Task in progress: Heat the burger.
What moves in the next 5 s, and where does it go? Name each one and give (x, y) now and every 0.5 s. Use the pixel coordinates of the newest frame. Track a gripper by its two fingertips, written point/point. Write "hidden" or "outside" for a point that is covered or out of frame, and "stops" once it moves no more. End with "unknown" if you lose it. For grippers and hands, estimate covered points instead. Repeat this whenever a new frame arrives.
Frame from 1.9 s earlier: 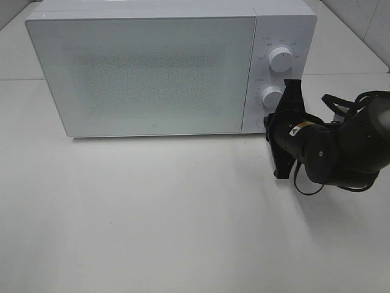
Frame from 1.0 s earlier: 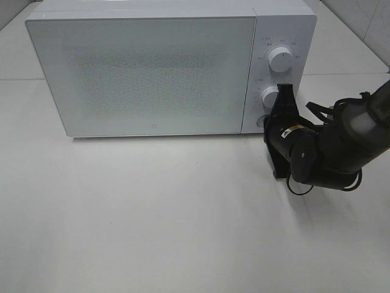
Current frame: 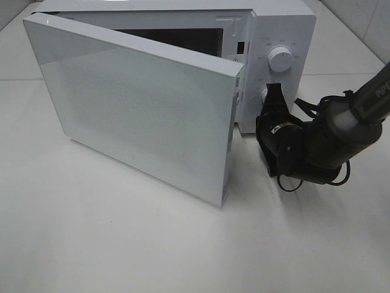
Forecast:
white microwave door: (134, 106) (99, 130) (89, 134) stops
right gripper: (262, 119)/(263, 126) (261, 119)/(261, 126) (256, 115)/(257, 123) (244, 116)/(253, 140) (235, 109)/(251, 147) (240, 149)/(261, 164) (271, 154)/(284, 155) (286, 131)/(299, 139) (258, 117)/(269, 131) (230, 103)/(240, 123) (204, 92)/(212, 116)

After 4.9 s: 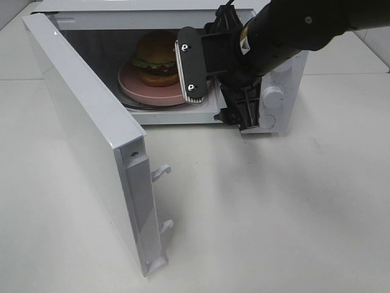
pink plate: (166, 79) (166, 79) (166, 79) (166, 79) (166, 79) (167, 82) (167, 82) (166, 91) (164, 98) (171, 107) (202, 118)
burger: (160, 59) (160, 59) (160, 59) (160, 59) (160, 59) (162, 61) (165, 61) (162, 69) (159, 73) (167, 78) (199, 86)
right gripper: (207, 92)/(217, 117) (189, 93)/(194, 114) (179, 95)/(185, 118) (177, 96)/(181, 119) (174, 98)/(178, 120) (174, 100)/(176, 114) (174, 100)/(175, 111) (179, 108)/(180, 118) (186, 115)/(188, 124) (202, 123)/(204, 132) (235, 135)/(236, 146)

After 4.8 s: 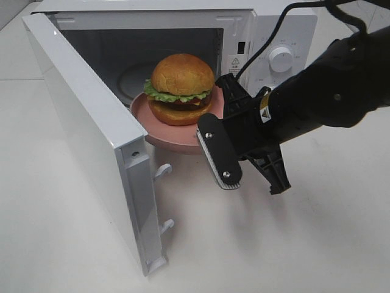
pink plate: (184, 119) (229, 116) (274, 112) (330, 111) (380, 116) (389, 123) hidden hidden hidden hidden hidden
burger: (181, 90) (225, 81) (269, 73) (327, 71) (374, 76) hidden hidden hidden hidden hidden hidden
right gripper: (217, 133)/(218, 142) (262, 139)/(263, 151) (307, 145)/(308, 160) (356, 149)/(357, 165) (389, 150)/(389, 165) outside outside outside outside outside outside

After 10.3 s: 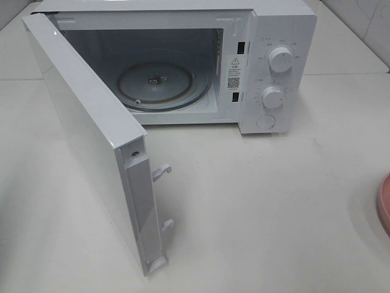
white microwave door: (89, 134) (89, 134) (89, 134) (94, 132) (112, 117) (141, 87) (146, 81) (146, 79) stops
left gripper: outside outside outside (37, 90)/(36, 115) (83, 95)/(87, 117) (132, 82)/(140, 104) (162, 73)/(173, 93) (187, 73)/(199, 93) (208, 71)/(221, 91) (213, 65)/(228, 82) (208, 92)/(216, 111)

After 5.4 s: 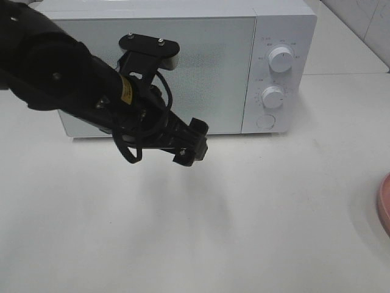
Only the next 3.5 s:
left gripper: (204, 128)/(200, 151) (139, 131)/(135, 167) (34, 127)/(36, 151) outside outside outside outside outside

